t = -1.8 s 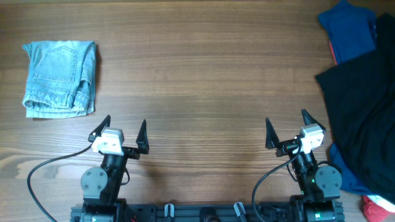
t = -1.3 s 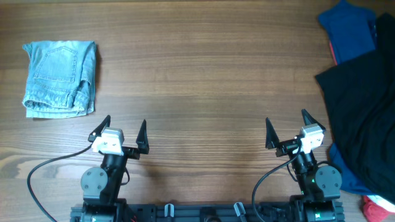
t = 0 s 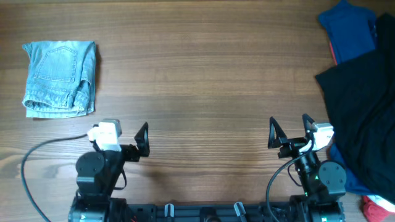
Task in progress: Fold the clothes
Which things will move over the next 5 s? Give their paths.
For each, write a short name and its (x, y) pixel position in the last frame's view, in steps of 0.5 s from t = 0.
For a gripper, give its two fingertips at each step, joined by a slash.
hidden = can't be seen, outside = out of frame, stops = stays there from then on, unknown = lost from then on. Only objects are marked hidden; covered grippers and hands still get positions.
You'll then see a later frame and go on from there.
black shorts: (369, 112) (369, 112) (369, 112) (369, 112) (369, 112) (360, 108) (338, 96) (272, 96) (269, 96) (269, 96) (233, 87)
robot's left gripper: (115, 122)/(146, 124) (117, 111)/(148, 110) (119, 107)/(150, 106) (120, 107)/(151, 106) (120, 106)/(151, 105) (120, 106)/(151, 105) (120, 106)/(151, 105) (121, 105)/(151, 104) (156, 114)/(181, 109) (200, 112)/(220, 105) (161, 71)/(161, 71)
robot's right gripper: (273, 118)/(303, 115) (274, 102)/(306, 104) (298, 79)/(328, 89) (312, 79)/(337, 87) (320, 84)/(335, 89) (346, 62)/(346, 63) (233, 66)/(233, 66) (184, 63)/(212, 57) (281, 78)/(314, 87) (283, 85)/(317, 95) (283, 90)/(317, 99)

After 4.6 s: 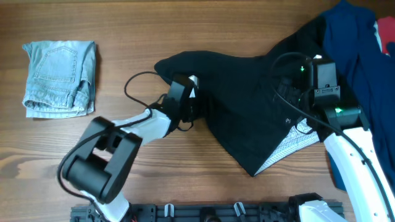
black shorts: (269, 96) (224, 85) (188, 76) (184, 73) (177, 67) (174, 69) (170, 68) (170, 68) (170, 68) (154, 89) (154, 89)
robot's left gripper: (207, 109)/(219, 105) (136, 53)/(143, 48) (125, 130)/(149, 113) (138, 109)/(139, 109) (75, 57)/(93, 40) (134, 120)/(159, 103) (152, 130)/(171, 116) (141, 124)/(163, 110) (155, 120)/(157, 119) (116, 135)/(116, 135) (115, 134)/(115, 134)
robot's right gripper: (283, 87)/(317, 96) (283, 90)/(317, 99) (283, 90)/(317, 100) (283, 90)/(317, 99) (283, 91)/(317, 100) (279, 92)/(312, 100) (279, 91)/(312, 100) (279, 91)/(312, 100) (279, 92)/(312, 101) (251, 90)/(279, 95) (237, 112)/(261, 115)

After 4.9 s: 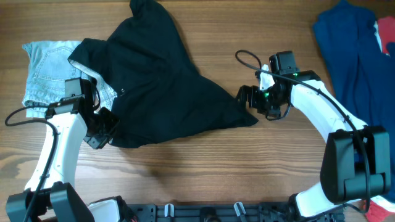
black shorts: (154, 89) (154, 89) (154, 89) (238, 77) (258, 79) (259, 80) (259, 83) (258, 85) (224, 92) (204, 97) (202, 97)
robot's left gripper: (115, 134)/(115, 134) (115, 133)/(115, 133) (115, 133)/(115, 133) (122, 94)/(122, 94) (157, 105)/(157, 105) (230, 115)/(241, 112) (264, 132)/(274, 129) (225, 127)/(225, 127) (136, 108)/(136, 108) (143, 131)/(143, 131) (137, 134)/(138, 134)
robot's right gripper: (234, 106)/(258, 111) (235, 114)/(259, 125) (244, 112)/(244, 112) (332, 44)/(334, 46) (345, 96)/(349, 98) (355, 97)/(357, 98) (355, 98)/(357, 99) (348, 97)/(360, 103) (321, 97)/(338, 105) (277, 117)/(294, 124) (275, 115)/(289, 123)

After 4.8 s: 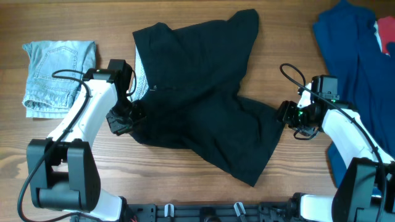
black shorts: (202, 97) (202, 97) (202, 97) (202, 97) (202, 97) (209, 99) (209, 99) (209, 99) (214, 99) (221, 100) (222, 100)
robot's left gripper: (138, 132)/(138, 132) (137, 137)/(137, 137) (134, 141)/(134, 141) (134, 137)/(134, 137) (134, 137)/(135, 136) (135, 134)/(136, 133) (128, 143)/(141, 137) (129, 149)/(138, 144) (123, 157)/(142, 149) (132, 83)/(151, 72) (151, 62)/(166, 53)
robot's right gripper: (275, 117)/(291, 125) (281, 112)/(281, 112) (314, 99)/(314, 99) (280, 109)/(294, 116) (277, 107)/(277, 107) (310, 98)/(310, 98) (300, 110)/(300, 110) (272, 138)/(272, 138) (280, 137)/(280, 137) (300, 133)/(301, 133) (301, 133)/(302, 134)

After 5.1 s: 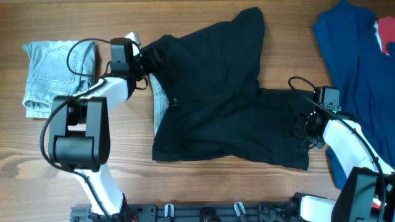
black shorts: (222, 100) (222, 100) (222, 100) (222, 100) (222, 100) (222, 100) (208, 91) (199, 85) (199, 85) (199, 86) (199, 88)
robot's left gripper: (150, 61)/(165, 52) (150, 63)/(164, 55) (150, 58)/(164, 51) (145, 38)/(145, 38) (149, 60)/(157, 53) (158, 52)/(161, 50) (123, 32)/(123, 32) (127, 63)/(140, 45) (154, 82)/(177, 73) (157, 99)/(182, 92) (156, 100)/(181, 93)
robot's right gripper: (301, 133)/(302, 134) (301, 133)/(302, 134) (301, 133)/(302, 134) (301, 134)/(302, 134) (302, 134)/(303, 135) (302, 134)/(303, 135) (302, 135)/(303, 135) (299, 131)/(303, 133) (262, 49)/(276, 53) (225, 35)/(235, 40) (223, 40)/(224, 40)

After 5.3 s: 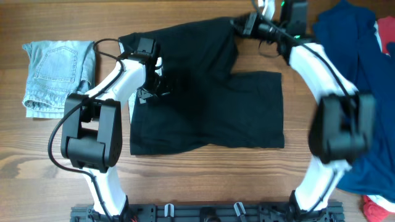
black shorts: (199, 90) (199, 92) (199, 92) (202, 91) (204, 90) (205, 91) (206, 94) (206, 99) stops
robot's left gripper: (156, 100)/(181, 93) (156, 100)/(181, 93) (156, 100)/(181, 93) (156, 100)/(181, 93) (156, 100)/(181, 93) (156, 100)/(181, 93) (151, 119)/(176, 113) (134, 112)/(163, 104) (111, 152)/(136, 133) (133, 155)/(134, 154) (132, 142)/(132, 141)
robot's right gripper: (230, 15)/(233, 16) (240, 59)/(251, 61) (225, 58)/(237, 57) (242, 43)/(242, 43) (286, 20)/(305, 25) (257, 49)/(272, 51) (299, 66)/(306, 70) (311, 67)/(322, 73) (268, 131)/(280, 134) (253, 152)/(264, 156) (248, 156)/(266, 173)

